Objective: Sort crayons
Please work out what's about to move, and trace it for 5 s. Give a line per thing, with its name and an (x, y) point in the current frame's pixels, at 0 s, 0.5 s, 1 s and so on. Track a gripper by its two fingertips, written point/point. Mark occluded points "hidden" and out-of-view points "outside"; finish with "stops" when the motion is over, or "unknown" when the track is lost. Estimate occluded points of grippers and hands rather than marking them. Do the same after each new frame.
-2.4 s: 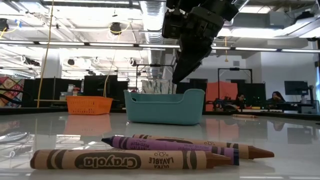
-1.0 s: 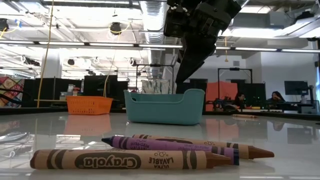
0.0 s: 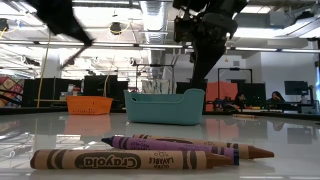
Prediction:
brown crayon: (77, 54) (137, 51) (158, 78) hidden hidden hidden hidden hidden hidden hidden hidden
brown crayon: (245, 116) (245, 116) (245, 116) (245, 116) (245, 116) (245, 116) (244, 115) (242, 114) (237, 109) (193, 92) hidden
left gripper: (90, 46)/(92, 43) (144, 41)/(146, 39) (163, 73)/(165, 71) (166, 84)/(167, 82) (169, 89)/(172, 86) (172, 84)/(176, 79) (169, 74)/(172, 70) (166, 65)/(168, 61) (159, 58)/(161, 55) (141, 58)/(143, 56) (125, 53)/(128, 51)
right gripper: (194, 89)/(191, 87) (219, 60)/(217, 58) (234, 84)/(231, 82) (245, 96)/(241, 95) (253, 106)/(246, 105) (255, 110)/(247, 109) (252, 111)/(246, 110) (249, 112)/(246, 112) (242, 109)/(239, 108) (196, 94)/(193, 93) (170, 98)/(168, 96)

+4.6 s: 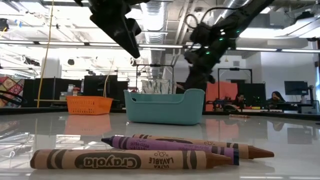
brown crayon: (240, 116) (239, 116) (239, 116) (239, 116) (239, 116) (239, 116) (239, 116) (238, 116) (237, 116) (227, 75) (213, 8)
left gripper: (137, 58)/(140, 56) (122, 52)/(126, 50) (115, 53)/(119, 50) (116, 53)/(120, 50) (117, 53)/(121, 50) (119, 53)/(122, 50) (124, 51)/(127, 48) (132, 47)/(134, 45) (139, 44)/(142, 42) (184, 16)/(187, 11) (202, 0)/(199, 0)
right gripper: (186, 91)/(184, 90) (166, 100)/(164, 98) (167, 100)/(165, 98) (168, 100)/(163, 98) (189, 98)/(183, 96) (223, 95)/(217, 94) (237, 99)/(233, 98) (238, 108)/(235, 107) (239, 118)/(238, 116) (227, 79)/(225, 77) (218, 15)/(216, 13)

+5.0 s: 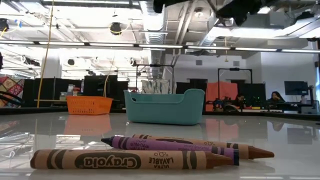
brown crayon: (213, 8) (207, 1) (201, 3) (197, 12) (180, 45) (166, 75) hidden hidden hidden hidden hidden
left gripper: (202, 0)/(199, 0) (201, 0)/(198, 0) (202, 0)/(199, 0) (198, 7)/(197, 6) (183, 39)/(184, 36) (169, 81)/(171, 79) (170, 96)/(174, 94) (174, 82)/(179, 77) (177, 48)/(181, 42) (165, 29)/(168, 26) (153, 46)/(157, 43)
right gripper: (218, 15)/(216, 13) (208, 0)/(206, 0) (200, 1)/(198, 0) (201, 13)/(200, 9) (212, 39)/(211, 34) (237, 57)/(235, 54) (265, 64)/(263, 61) (289, 71)/(286, 68) outside outside outside

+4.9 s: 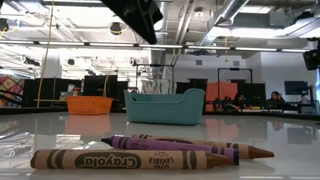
purple crayon: hidden hidden hidden hidden hidden (249, 55) (240, 44) (226, 26) (211, 11) (203, 1) (180, 2)
left gripper: (153, 44)/(157, 42) (153, 50)/(157, 46) (155, 49)/(159, 46) (167, 44)/(171, 40) (180, 28)/(184, 24) (194, 11)/(197, 8) (183, 8)/(186, 2) (158, 12)/(158, 4) (146, 7)/(146, 3) (148, 0)/(146, 0) (148, 6)/(147, 3)
right gripper: outside outside outside outside outside (251, 60)/(250, 57) (242, 49)/(241, 46) (227, 31)/(226, 28) (213, 17)/(211, 14) (202, 4)/(202, 1) (179, 5)/(179, 2)

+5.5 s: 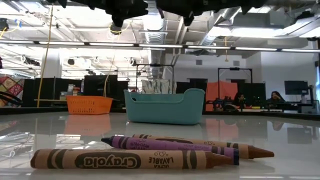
purple crayon: (157, 3) (150, 1) (151, 2) (150, 3) (150, 4) (150, 5) (150, 5) (150, 6) (146, 13) (123, 43) (103, 78)
left gripper: (148, 12)/(147, 5) (145, 11)/(145, 3) (147, 0)/(146, 0) (152, 0)/(150, 0) (154, 4)/(151, 2) (155, 8)/(153, 3) (156, 4)/(153, 2) (153, 6)/(151, 4) (148, 9)/(147, 8) (125, 40)/(126, 38) (106, 75)/(108, 73)
right gripper: (157, 6)/(156, 3) (150, 3)/(149, 1) (151, 6)/(150, 3) (150, 8)/(149, 4) (150, 9)/(149, 6) (150, 10)/(149, 8) (150, 10)/(149, 8) (150, 11)/(149, 8) (153, 18)/(151, 13) (161, 41)/(159, 35) (171, 57)/(168, 52)

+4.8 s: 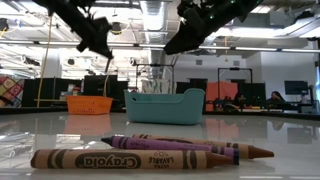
purple crayon: (109, 61) (101, 87) hidden hidden hidden hidden hidden hidden hidden hidden hidden
left gripper: (111, 59)/(113, 57) (99, 90)/(102, 89) (92, 102)/(97, 100) (99, 90)/(106, 86) (113, 67)/(117, 60) (114, 58)/(116, 48) (107, 58)/(108, 49) (101, 57)/(104, 51) (97, 56)/(101, 52) stops
right gripper: (166, 55)/(163, 49) (177, 62)/(175, 57) (187, 68)/(185, 65) (213, 69)/(205, 69) (270, 69)/(253, 74) (319, 75)/(302, 78) outside outside outside outside (283, 105)/(277, 102)

